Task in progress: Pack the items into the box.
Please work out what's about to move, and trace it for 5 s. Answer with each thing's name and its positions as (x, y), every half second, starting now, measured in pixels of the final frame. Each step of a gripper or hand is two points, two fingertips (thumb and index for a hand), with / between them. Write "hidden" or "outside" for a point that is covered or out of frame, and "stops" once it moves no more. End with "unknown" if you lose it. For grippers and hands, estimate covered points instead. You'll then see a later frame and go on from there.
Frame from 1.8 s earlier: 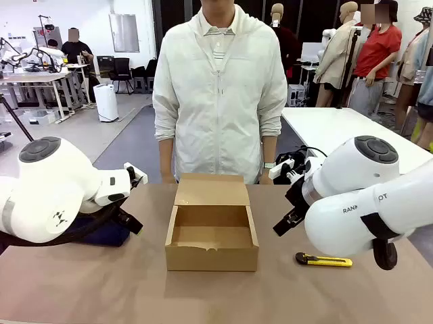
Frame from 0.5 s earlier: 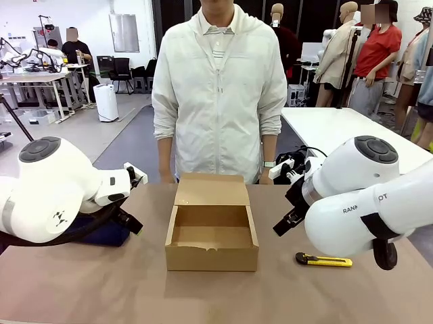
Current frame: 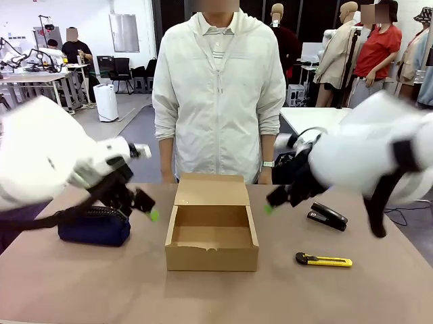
hand on the left: (175, 189)/(170, 197) (176, 189)/(172, 197) (180, 187)/(175, 195) (182, 185)/(178, 193) (170, 187)/(164, 195) (165, 189)/(159, 197) (167, 190)/(161, 198) (173, 190)/(168, 198) (178, 188)/(173, 196) (182, 186)/(178, 194) (183, 186)/(179, 194)
hand on the right: (258, 188)/(262, 197) (260, 185)/(265, 193) (283, 176)/(292, 186) (293, 180)/(309, 193) (288, 179)/(306, 191) (288, 178)/(307, 189) (283, 175)/(300, 187) (264, 182)/(270, 189) (260, 186)/(264, 193) stops
robot's left gripper: (154, 217)/(131, 213) (62, 139)/(54, 163) outside outside outside stops
robot's right gripper: (293, 205)/(268, 211) (376, 164)/(363, 137) outside outside outside (412, 203)/(395, 175) (368, 216)/(339, 208) (367, 216)/(338, 210) (360, 209)/(333, 207) (353, 207)/(328, 206) (337, 201)/(328, 212)

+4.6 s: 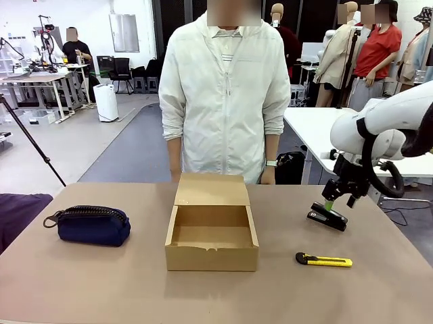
black stapler: (327, 217) (327, 217) (327, 217) (327, 217) (327, 217) (328, 216) (330, 213) (338, 205) (357, 187) (313, 191) (253, 200)
hand on the left: (183, 186)/(179, 194) (183, 186)/(179, 194) (184, 187)/(180, 195) (184, 187)/(180, 195) (188, 188)/(184, 196) (191, 187)/(188, 195) (190, 187)/(187, 195) (188, 187)/(185, 195) (186, 188)/(184, 196) (184, 188)/(182, 196) (182, 188)/(178, 196)
robot's right gripper: (350, 207)/(328, 208) (336, 199)/(329, 211) (337, 199)/(329, 211) (334, 208)/(327, 220) (332, 211)/(325, 223) (330, 216)/(326, 222) (329, 217)/(326, 221) (342, 199)/(338, 202) (365, 187)/(358, 189) (350, 183)/(345, 187) (256, 189)/(254, 196)

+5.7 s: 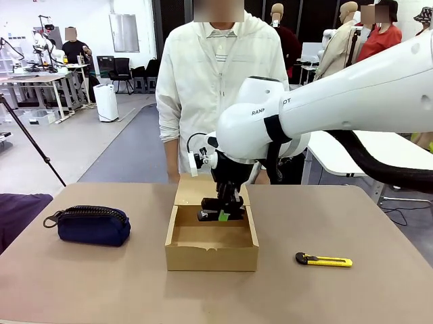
black stapler: (221, 211) (222, 221) (221, 231) (219, 242) (219, 246) stops
hand on the left: (181, 188)/(177, 196) (181, 188)/(177, 196) (182, 188)/(178, 196) (184, 187)/(180, 195) (184, 187)/(180, 195) (185, 187)/(181, 195) (185, 187)/(181, 195) (185, 187)/(181, 195) (184, 183)/(180, 191) (181, 174)/(177, 179) (158, 171)/(148, 180)
robot's right gripper: (219, 213)/(222, 221) (222, 223)/(223, 231) (222, 237)/(222, 245) (219, 232)/(218, 246) (219, 226)/(219, 247) (231, 209)/(229, 226) (290, 156)/(281, 153) (372, 182)/(373, 168) (388, 214)/(393, 202) (390, 204)/(395, 192) (390, 204)/(395, 192)

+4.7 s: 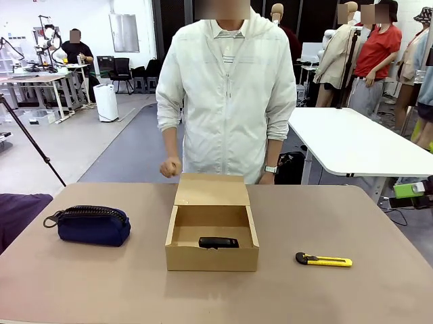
hand on the left: (178, 168)/(173, 172) (145, 173)/(130, 186) (124, 177)/(104, 194) (125, 176)/(106, 194) (131, 171)/(118, 187) (158, 181)/(150, 192) (180, 186)/(178, 195) (197, 172)/(198, 182) (207, 164)/(210, 175) (199, 173)/(199, 183) (191, 183)/(189, 192)
hand on the right: (258, 192)/(261, 200) (251, 192)/(254, 200) (246, 193)/(249, 201) (245, 194)/(248, 202) (246, 193)/(249, 201) (247, 192)/(251, 200) (236, 186)/(236, 194) (214, 170)/(207, 179) (211, 165)/(203, 173) (233, 178)/(229, 186) (254, 192)/(254, 200)
robot's left gripper: outside outside outside (17, 147)/(7, 175) (100, 158)/(72, 169) (100, 158)/(72, 169) (99, 164)/(70, 171) (95, 185)/(65, 189) (100, 193)/(70, 197) (106, 198)/(83, 196) (88, 209)/(88, 195)

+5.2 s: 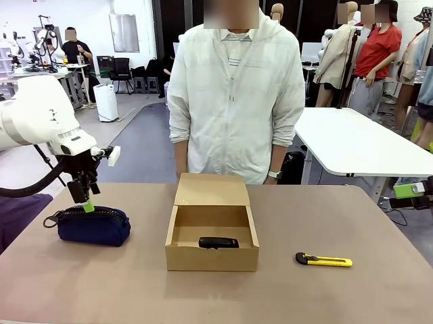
navy zippered pencil pouch: (93, 226) (93, 226) (93, 226) (93, 226) (92, 226) (86, 220) (67, 204) (54, 191) (112, 195) (170, 198) (207, 208)
hand on the left: (188, 187)/(185, 195) (181, 188)/(177, 196) stops
hand on the right: (262, 197)/(265, 205) (256, 195)/(258, 203) (253, 194)/(256, 202) (253, 195)/(256, 203) (254, 196)/(257, 204) stops
robot's left gripper: (90, 210)/(97, 193) (90, 211)/(99, 194) (91, 224)/(102, 206) (88, 236)/(98, 219) (90, 231)/(96, 222) (89, 224)/(90, 223) (71, 202)/(71, 201) (47, 191)/(48, 190) (65, 191)/(66, 190) (177, 204)/(177, 203) (208, 205)/(208, 203)

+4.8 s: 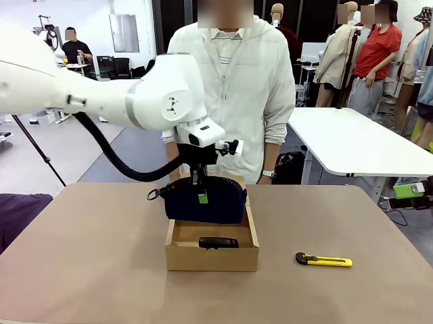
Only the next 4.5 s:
navy zippered pencil pouch: (204, 200) (211, 220) (210, 237) stops
hand on the left: (181, 188)/(177, 196) (181, 188)/(177, 196) (181, 188)/(177, 196) (181, 188)/(177, 196) (181, 188)/(177, 196) (180, 189)/(176, 197) (180, 189)/(175, 198) (180, 158)/(175, 162) (180, 106)/(176, 101) (181, 53)/(176, 41)
hand on the right: (257, 196)/(260, 204) (257, 196)/(259, 204) (256, 196)/(259, 204) (256, 196)/(258, 204) (254, 195)/(257, 203) (253, 195)/(256, 203) (252, 194)/(255, 202) (256, 162)/(260, 165) (264, 108)/(270, 104) (271, 55)/(279, 43)
robot's left gripper: (205, 201)/(205, 200) (214, 218)/(214, 217) (211, 238)/(212, 237) (211, 241)/(211, 239) (207, 238)/(209, 226) (187, 198)/(187, 179) (94, 168)/(94, 159) outside (3, 178)/(3, 178) (1, 178)/(1, 178)

